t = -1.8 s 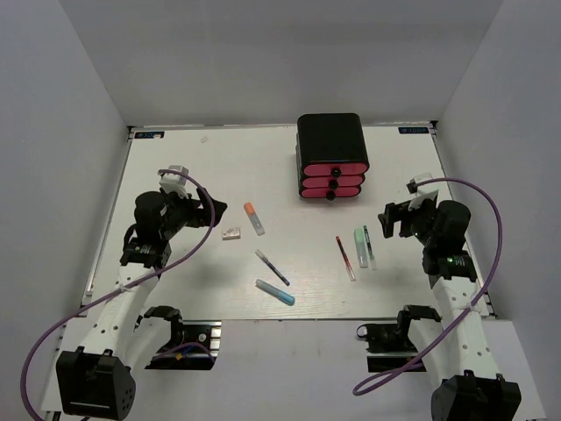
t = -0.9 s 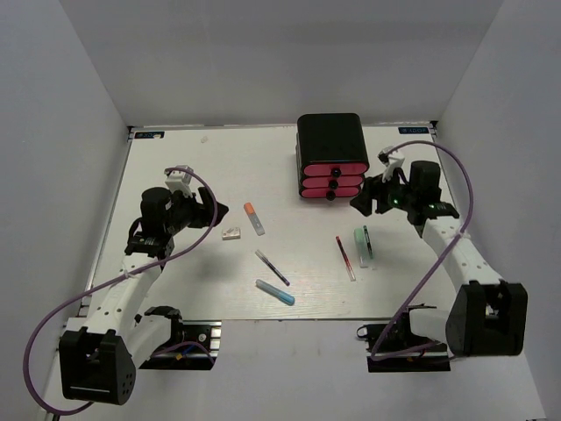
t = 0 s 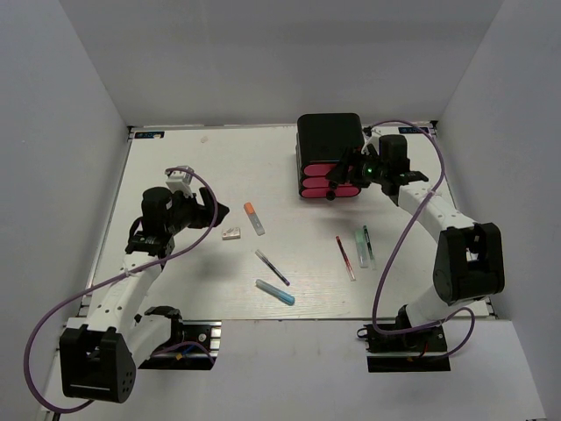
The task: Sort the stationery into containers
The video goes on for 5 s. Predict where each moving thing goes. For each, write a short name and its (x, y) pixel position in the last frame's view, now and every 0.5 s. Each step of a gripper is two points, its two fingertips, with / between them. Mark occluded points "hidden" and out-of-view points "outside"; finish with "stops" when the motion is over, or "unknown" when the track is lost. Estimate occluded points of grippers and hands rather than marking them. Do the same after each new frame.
orange-capped highlighter: (254, 218) (254, 218) (254, 218) (254, 218) (254, 218) (254, 218) (255, 212) (280, 177) (318, 157) (333, 170) (332, 178)
pink top drawer with black knob: (334, 154) (334, 154) (334, 165) (334, 174) stops
robot's left gripper: (208, 208)/(228, 208) (208, 208)/(228, 208) (219, 207)/(237, 208) (226, 207)/(242, 202) (242, 203)/(259, 199) (245, 220)/(262, 218) (249, 217)/(255, 217) (280, 160)/(286, 162) (321, 153)/(325, 158) (337, 163)/(341, 169) (333, 144)/(343, 158)
robot's right gripper: (326, 176)/(341, 178) (330, 171)/(338, 174) (332, 178)/(338, 180) (328, 196)/(345, 200) (336, 204)/(354, 203) (354, 208)/(373, 204) (362, 203)/(383, 199) (367, 205)/(372, 203) (366, 207)/(372, 204) (360, 210)/(379, 200) (357, 214)/(374, 202)

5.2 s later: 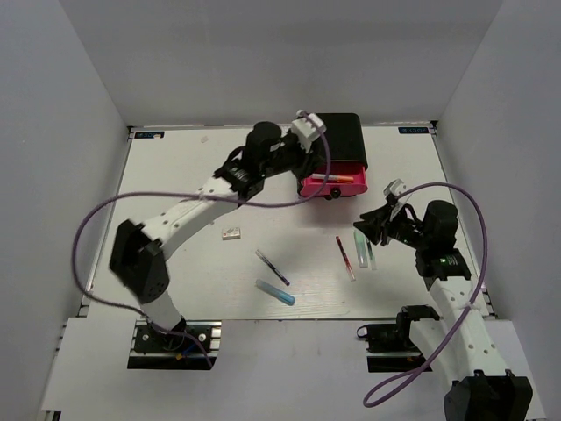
blue highlighter: (275, 292) (275, 292) (275, 292) (276, 292) (277, 292) hidden hidden hidden (331, 183) stops
robot's left gripper: (319, 155)/(323, 160) (225, 230)/(247, 231) (197, 262)/(217, 249) (189, 269)/(209, 253) (200, 275)/(221, 257) (203, 273)/(224, 255) (212, 264)/(234, 249) (217, 263)/(239, 249) (223, 263)/(246, 249) (239, 254)/(241, 254) (248, 226)/(265, 233)
robot's right gripper: (353, 222)/(359, 215) (309, 255)/(310, 243) (265, 294)/(264, 273) (267, 293)/(267, 280) (270, 293)/(270, 288) (272, 265)/(272, 261) (303, 182)/(304, 178) (324, 160)/(326, 156) (327, 181)/(330, 167) (344, 167)/(344, 167) (355, 235)/(361, 229)

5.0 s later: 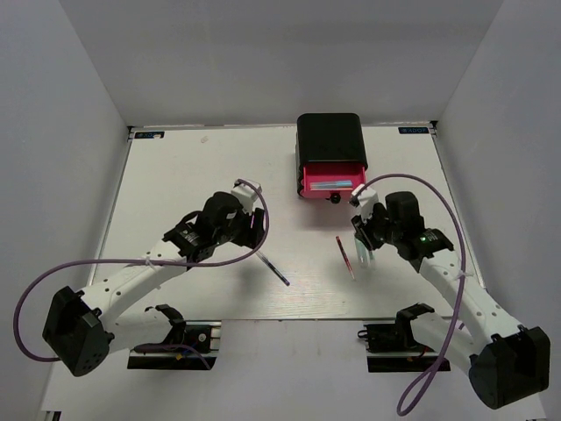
pale green highlighter: (361, 248) (361, 248) hidden hidden (348, 225) (333, 187) (332, 183) (331, 176) (332, 176) hidden hidden
pink top drawer with black knob: (334, 180) (334, 180) (334, 180) (334, 180) (334, 180) (334, 181) (334, 181) (334, 182) (334, 181) (333, 174) (332, 156)
robot's right gripper: (355, 235)/(361, 229) (359, 255)/(367, 248) (357, 255)/(368, 246) (356, 253)/(360, 249) (352, 233)/(355, 226) (335, 188)/(338, 181) (331, 189)/(337, 169) (333, 199)/(333, 199) (339, 210)/(339, 210) (340, 190)/(340, 190) (337, 167)/(337, 167)

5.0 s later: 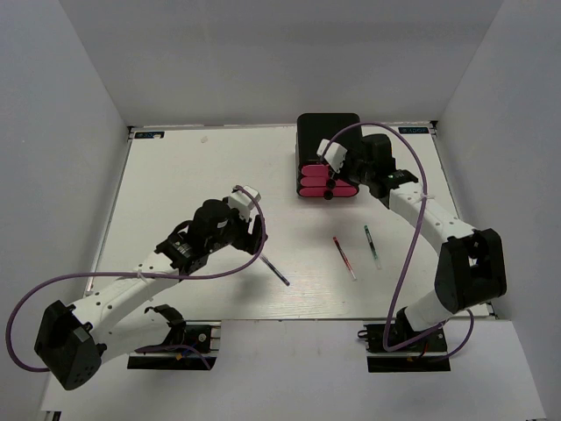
pink middle drawer with black knob: (331, 167) (331, 167) (331, 167) (331, 167) (331, 166) (331, 165) (331, 168) (331, 183) (331, 190) stops
robot's left gripper: (248, 223)/(267, 236) (257, 222)/(277, 234) (304, 213)/(305, 213) (319, 204)/(328, 200) (326, 194)/(334, 189) (325, 186)/(333, 179) (329, 183)/(334, 179) (327, 203)/(332, 199) (324, 213)/(335, 205) (292, 233)/(305, 226) (240, 245)/(258, 235)
robot's right gripper: (337, 168)/(337, 168) (339, 167)/(339, 167) (343, 194)/(362, 173) (366, 199)/(366, 199) (370, 195)/(371, 195) (371, 195)/(372, 195) (373, 196)/(374, 195) (369, 200)/(380, 194) (367, 203)/(380, 196) (370, 217)/(376, 212) (366, 246)/(374, 239)

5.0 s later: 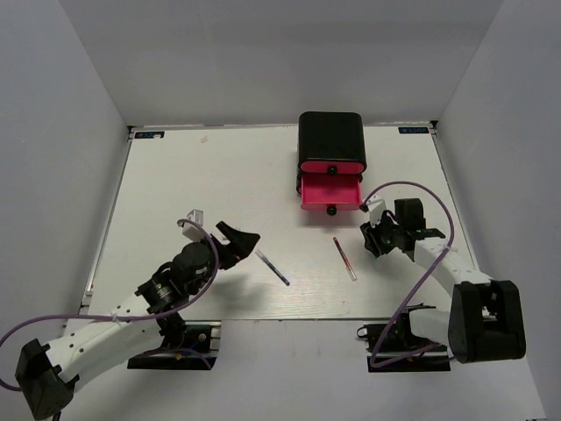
green pen: (373, 247) (371, 247) (368, 231) (344, 195) hidden hidden hidden hidden hidden hidden hidden
blue pen: (273, 268) (273, 268) (273, 268) (273, 268) (273, 268) (273, 268) (273, 268) (286, 250) (316, 214) (331, 195) (331, 190)
robot's left gripper: (240, 245)/(258, 236) (229, 272)/(250, 260) (233, 274)/(256, 262) (243, 274)/(266, 263) (251, 270)/(272, 258) (259, 267)/(276, 258) (268, 263)/(270, 262) (272, 262)/(274, 262) (314, 204)/(316, 203) (327, 186)/(328, 184) (326, 183)/(327, 181)
robot's right gripper: (366, 246)/(374, 239) (370, 245)/(373, 243) (369, 237)/(370, 236) (344, 193)/(344, 192) (332, 195)/(334, 179) (339, 209)/(345, 192) (344, 223)/(352, 206) (355, 213)/(367, 199) (383, 194)/(383, 194) (397, 190)/(397, 190) (397, 191)/(397, 191)

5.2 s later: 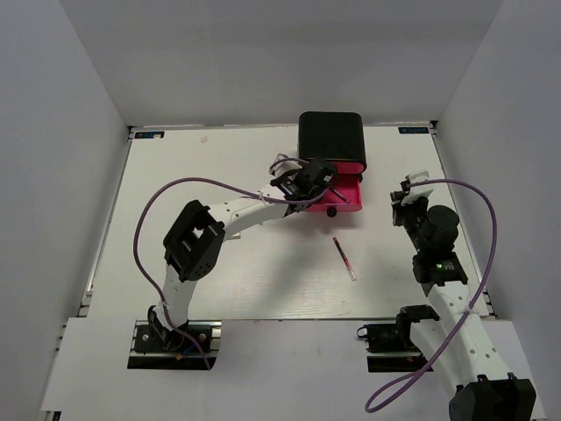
red pen: (345, 259) (345, 259) (345, 259) (344, 259) (340, 257) (330, 233) (323, 189) (330, 203) stops
robot's left gripper: (323, 186)/(327, 179) (319, 189)/(328, 175) (256, 217)/(280, 207) (217, 232)/(244, 230) (210, 236)/(238, 236) (212, 237)/(240, 238) (215, 239)/(243, 241) (216, 240)/(245, 242) stops
robot's right gripper: (392, 192)/(394, 192) (359, 224)/(370, 213) (343, 257)/(349, 244) (340, 265)/(349, 252) (338, 263)/(339, 260) (324, 220)/(324, 218) (322, 188)/(322, 186) (328, 199)/(332, 187) (331, 202)/(331, 202) (338, 228)/(338, 228) (342, 215)/(342, 215)

